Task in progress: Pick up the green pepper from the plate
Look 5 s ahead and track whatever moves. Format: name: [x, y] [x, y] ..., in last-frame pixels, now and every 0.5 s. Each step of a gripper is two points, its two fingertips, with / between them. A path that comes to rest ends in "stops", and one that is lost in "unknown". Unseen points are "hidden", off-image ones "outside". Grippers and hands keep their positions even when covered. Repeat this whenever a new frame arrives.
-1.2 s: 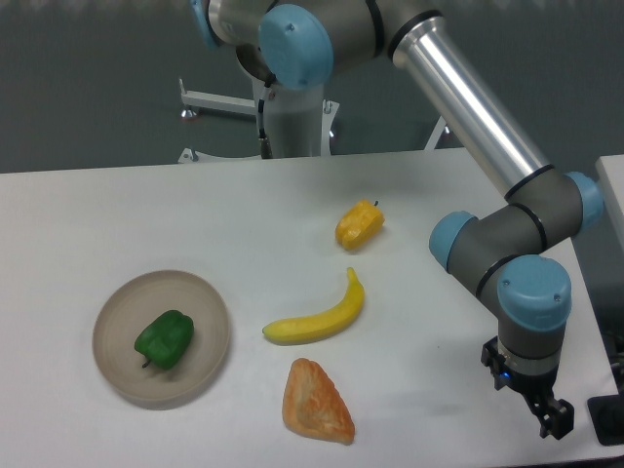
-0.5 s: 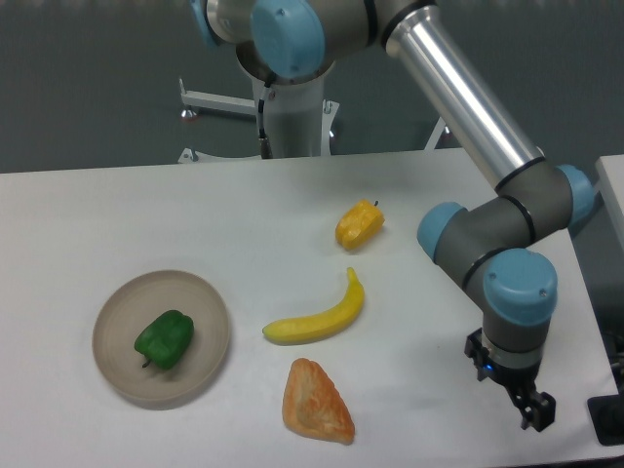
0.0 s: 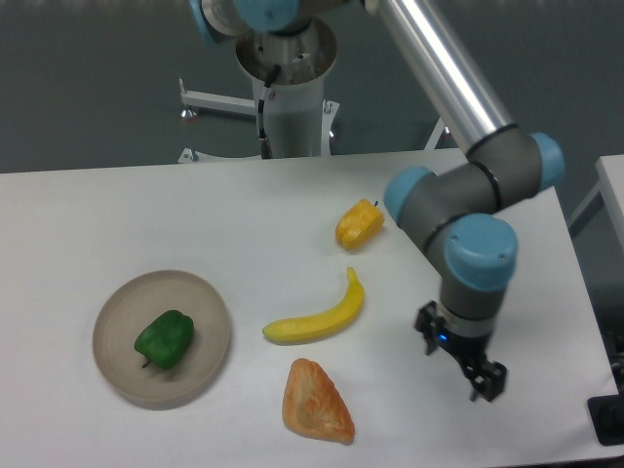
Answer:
green pepper: [165, 339] [165, 339] [165, 339] [165, 339] [165, 339] [165, 339] [165, 339] [164, 337] [164, 335] [213, 323] [289, 310]
gripper: [478, 395]/[437, 353] [374, 356]/[331, 320] [266, 335]/[218, 308] [219, 320]/[168, 301] [204, 324]/[154, 304] [195, 336]/[147, 315] [192, 341]/[145, 320] [183, 340]/[152, 326] [180, 337]/[155, 325] [232, 320]/[210, 305] [309, 308]/[288, 292]

